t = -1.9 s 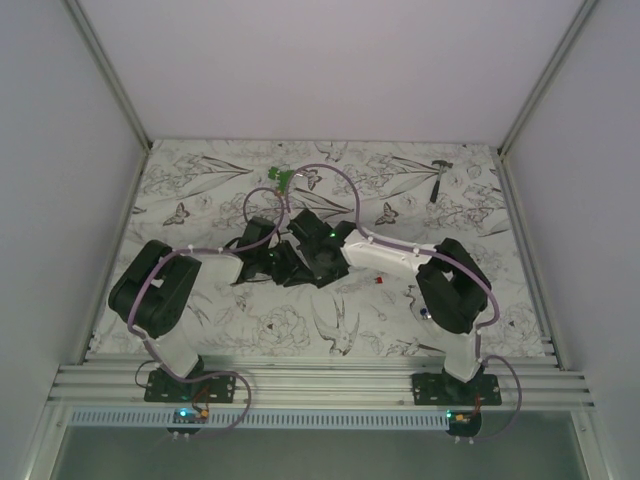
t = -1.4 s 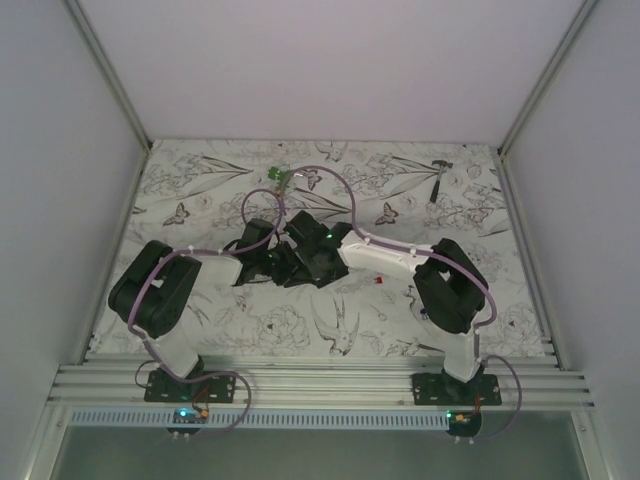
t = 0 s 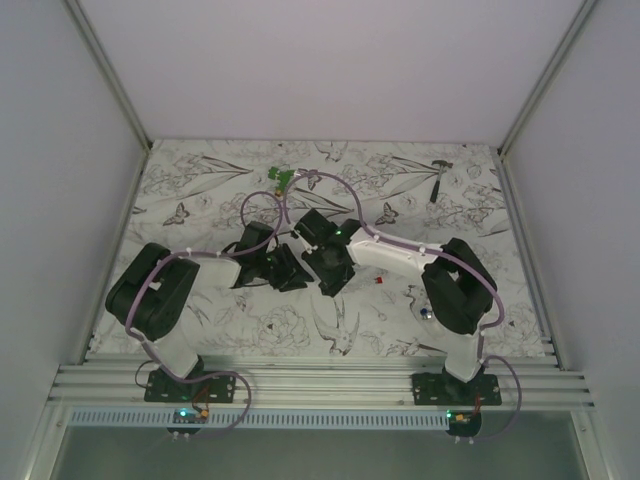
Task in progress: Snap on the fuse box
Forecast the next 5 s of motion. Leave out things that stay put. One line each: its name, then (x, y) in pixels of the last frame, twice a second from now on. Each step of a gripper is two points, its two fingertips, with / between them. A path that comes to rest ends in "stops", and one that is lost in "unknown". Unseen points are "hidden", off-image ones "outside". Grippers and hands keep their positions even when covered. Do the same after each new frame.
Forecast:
robot's left gripper: (306, 285)/(313, 279) (301, 284)/(310, 276) (293, 282)/(306, 271) (291, 282)/(304, 270) (290, 282)/(304, 271) (291, 282)/(304, 271) (307, 289)/(317, 279) (314, 287)/(322, 279) stops

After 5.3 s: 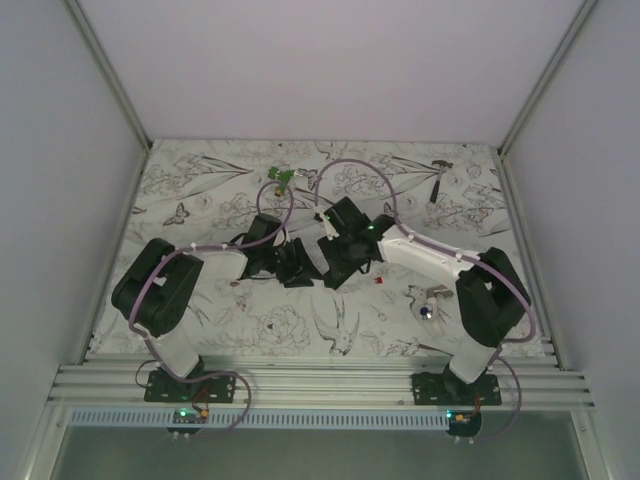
black fuse box: (341, 273) (339, 273) (336, 272) (334, 273) (333, 275) (332, 275) stops
robot's left gripper: (313, 283)/(322, 277) (317, 270)/(327, 265) (324, 270)/(333, 265) (323, 276)/(330, 272) (322, 279)/(331, 275) stops
robot's right gripper: (333, 275)/(344, 268) (338, 281)/(354, 279) (332, 274)/(347, 275) (329, 276)/(341, 276) (333, 272)/(343, 273) (332, 276)/(344, 278) (334, 278)/(342, 279) (333, 276)/(337, 277) stops

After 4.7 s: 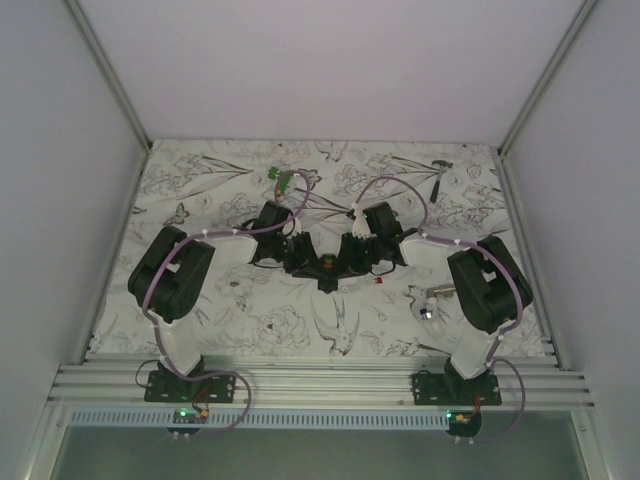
robot's left gripper: (322, 278)/(327, 276) (321, 279)/(326, 277) (320, 281)/(324, 278) (319, 278)/(323, 276) (309, 267)/(324, 263) (311, 276)/(335, 278) (315, 269)/(330, 276) (324, 259)/(333, 271) (311, 242)/(331, 259) (284, 253)/(312, 258) (275, 257)/(303, 257)
robot's right gripper: (330, 277)/(334, 278) (329, 278)/(333, 278) (328, 278)/(333, 279) (327, 277)/(331, 277) (331, 263)/(345, 260) (359, 263)/(379, 261) (368, 265)/(389, 263) (372, 269)/(393, 267) (378, 280)/(387, 278) (361, 282)/(366, 281) (358, 282)/(369, 277)

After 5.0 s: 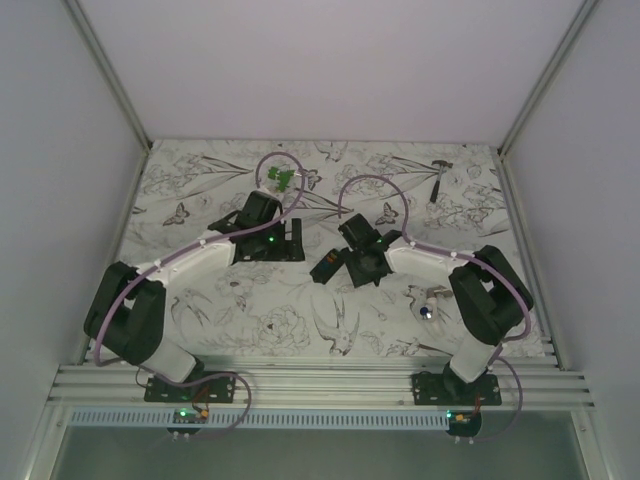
small red fuse: hidden hidden hidden (346, 281) (350, 291) (352, 297) hidden hidden hidden hidden hidden
robot's left gripper: (275, 257)/(303, 257) (273, 257)/(301, 254) (275, 257)/(303, 253) (283, 256)/(308, 250) (288, 258)/(310, 249) (283, 262)/(306, 252) (280, 264)/(306, 252) (278, 265)/(304, 253) (279, 265)/(305, 253) (293, 263)/(312, 251) (306, 259)/(318, 251)
robot's right gripper: (357, 283)/(369, 278) (358, 279)/(369, 275) (359, 278)/(367, 275) (362, 279)/(367, 277) (351, 274)/(359, 271) (345, 289)/(357, 283) (346, 300)/(359, 294) (349, 299)/(359, 295) (350, 298)/(355, 295) (334, 280)/(339, 277) (318, 259)/(322, 255)

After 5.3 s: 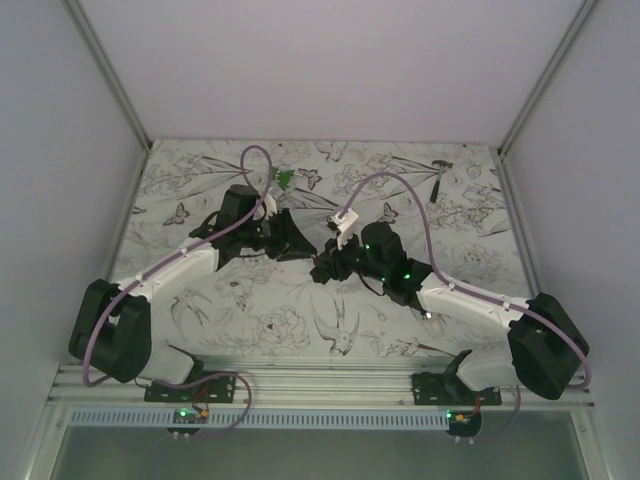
small red fuse: (316, 257) hidden hidden (302, 224) (307, 213) (307, 210) (306, 209) (309, 218) (314, 237) hidden hidden
robot's left gripper: (311, 254)/(316, 251) (312, 256)/(313, 255) (305, 247)/(305, 247) (298, 222)/(299, 222) (304, 212)/(304, 212) (304, 211)/(304, 211) (304, 210)/(305, 209) (303, 216)/(305, 215) (273, 241)/(286, 233) (264, 264)/(288, 250) (262, 266)/(286, 252)
robot's right gripper: (315, 260)/(319, 256) (313, 259)/(317, 256) (315, 252)/(327, 241) (312, 218)/(320, 214) (308, 215)/(310, 213) (308, 213)/(308, 212) (310, 210)/(310, 210) (310, 214)/(310, 214) (318, 240)/(318, 240) (320, 264)/(320, 264) (318, 267)/(318, 267)

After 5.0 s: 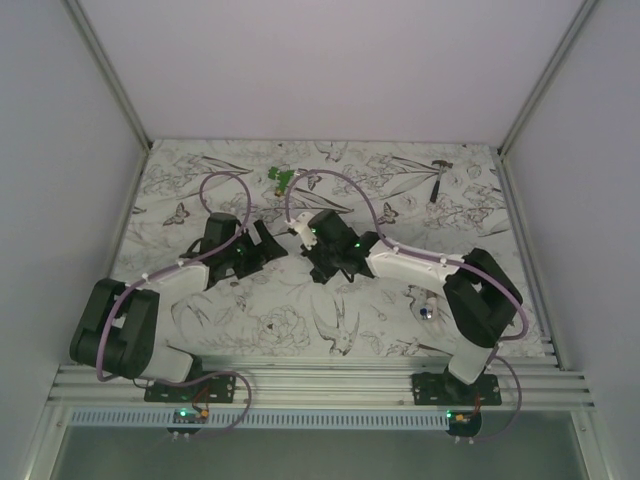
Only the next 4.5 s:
black fuse box: (328, 266) (328, 266) (328, 267) (327, 265) (328, 260) (326, 253) (330, 258) stops

